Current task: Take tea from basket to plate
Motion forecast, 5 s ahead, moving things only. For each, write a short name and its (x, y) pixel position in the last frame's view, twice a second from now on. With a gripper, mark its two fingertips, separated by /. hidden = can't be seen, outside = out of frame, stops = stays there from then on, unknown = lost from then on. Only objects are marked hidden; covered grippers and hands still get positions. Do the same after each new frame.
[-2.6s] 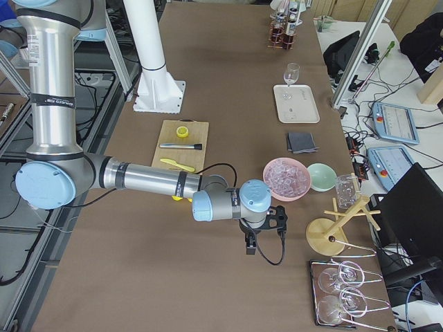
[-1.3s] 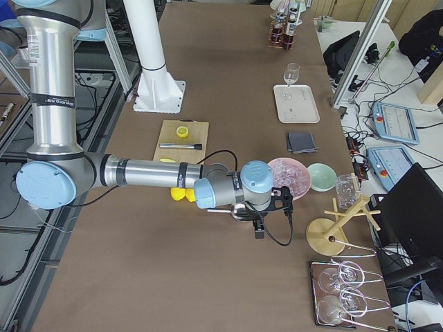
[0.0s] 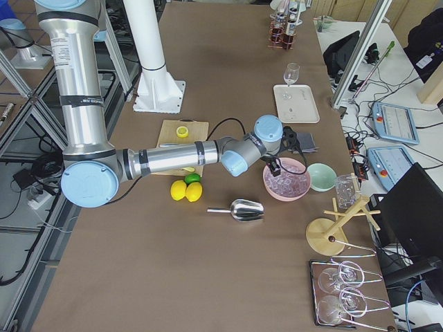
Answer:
copper wire basket: (282, 29) (282, 29) (282, 29) (282, 29) (282, 29) (282, 29) (281, 27) (277, 22) (268, 26) (253, 44) (238, 65)
tea bottle with white cap: (289, 33) (289, 33) (289, 33) (289, 33) (289, 33) (289, 33) (288, 31) (285, 26) (276, 30) (262, 49) (249, 70)
tea bottle with white cap: (278, 28) (278, 28) (278, 28) (278, 28) (278, 28) (278, 28) (276, 25) (271, 19) (261, 22) (246, 40) (230, 62)
tea bottle with white cap: (290, 22) (290, 22) (290, 22) (290, 22) (290, 22) (290, 22) (288, 20) (283, 14) (274, 17) (259, 33) (245, 54)
robot's left gripper: outside outside outside outside outside outside outside outside outside (257, 5)/(260, 5) (238, 25)/(243, 26)
robot's right gripper: (263, 154)/(273, 172) (261, 140)/(272, 157) (265, 134)/(275, 150) (267, 134)/(278, 150) (267, 133)/(277, 149) stops

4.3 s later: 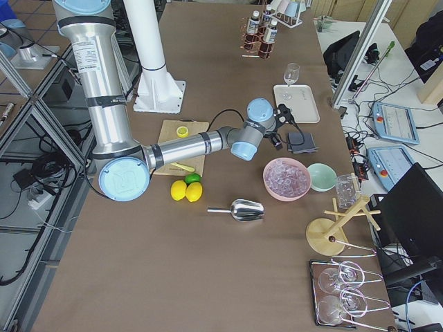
copper wire basket: (258, 35) (244, 58) (228, 77) (222, 82) (223, 81) (224, 80) (225, 79) (225, 79) (224, 78) stops
tea bottle with white cap: (267, 40) (255, 62) (239, 84) (233, 89) (233, 88) (235, 86) (236, 85) (236, 85) (234, 85) stops
tea bottle with white cap: (251, 31) (236, 54) (221, 74) (215, 80) (215, 79) (216, 78) (218, 77) (218, 77) (216, 76) stops
tea bottle with white cap: (264, 25) (251, 47) (236, 66) (231, 71) stops
robot's left gripper: outside (246, 17)/(250, 17) (231, 40)/(235, 41) (223, 50)/(227, 50) (227, 45)/(231, 45) (229, 46)/(233, 45) (228, 48)/(232, 47) (228, 47)/(232, 46) (225, 43)/(230, 43) stops
robot's right gripper: (267, 130)/(277, 146) (267, 130)/(277, 146) (268, 131)/(278, 146) (266, 131)/(277, 146) (268, 126)/(279, 141) (265, 124)/(276, 138) (265, 115)/(277, 129) (260, 101)/(273, 115) (244, 78)/(258, 91) (231, 63)/(244, 74) (227, 59)/(240, 70)

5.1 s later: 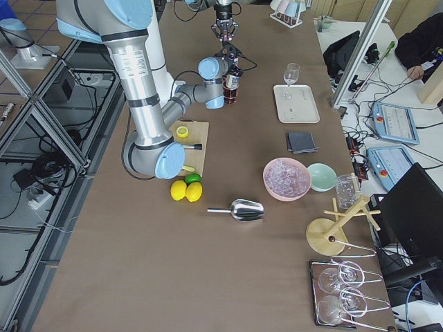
tea bottle with white cap: (231, 85) (231, 85) (231, 85) (231, 85) (231, 85) (232, 85) (232, 84) (234, 81) (236, 78) (241, 77) (253, 79)
robot's right gripper: (227, 59)/(240, 70) (226, 61)/(240, 71) (224, 63)/(237, 72) (226, 65)/(238, 73) (229, 66)/(240, 73) (231, 65)/(241, 71) (232, 66)/(241, 71) (235, 66)/(240, 69) (237, 59)/(242, 62) (243, 53)/(248, 56) (254, 46)/(259, 50)

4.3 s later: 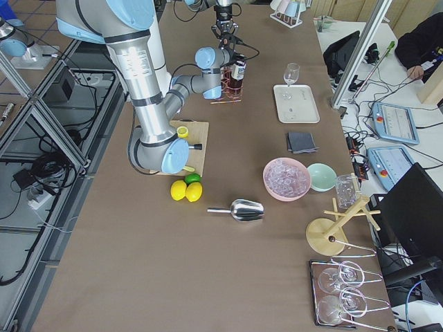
copper wire basket: (226, 78) (227, 76) (228, 74) (230, 72) (248, 44) (252, 25) (256, 21) (264, 18) (271, 19) (277, 21) (283, 22)
tea bottle with white cap: (237, 76) (249, 78) (261, 80) (273, 82) (293, 90) (308, 96) (305, 98) (301, 101) stops
tea bottle with white cap: (217, 75) (219, 74) (220, 72) (222, 69) (241, 41) (246, 21) (251, 17) (259, 14) (266, 15) (272, 17) (277, 19)
tea bottle with white cap: (233, 68) (234, 68) (235, 67) (237, 65) (255, 36) (260, 17) (265, 15) (273, 12) (281, 14) (287, 16) (292, 17)
robot's left gripper: (225, 46)/(229, 45) (225, 46)/(229, 45) (225, 46)/(229, 45) (233, 37)/(237, 36) (253, 3)/(257, 3) outside outside outside outside outside outside
robot's right gripper: (240, 56)/(245, 59) (249, 48)/(254, 51) (261, 46)/(267, 50) (281, 59)/(286, 62) (303, 71)/(308, 75) (318, 74)/(322, 79) (313, 78)/(316, 82) (307, 82)/(310, 86) (306, 83)/(309, 87) (304, 84)/(306, 88) (303, 82)/(305, 86)

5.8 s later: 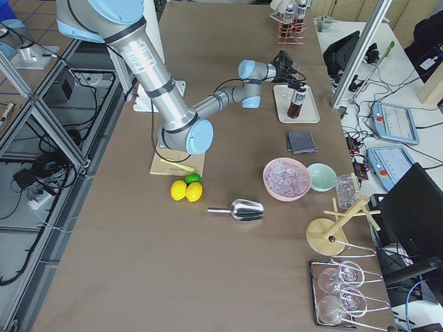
robot's right gripper: (297, 73)/(305, 85) (302, 76)/(312, 89) (301, 100)/(311, 115) (290, 130)/(297, 148) (280, 158)/(281, 178) (278, 176)/(276, 196) (274, 193)/(271, 214) (256, 203)/(254, 226) (251, 210)/(249, 233) (252, 208)/(251, 230) (253, 202)/(252, 225)

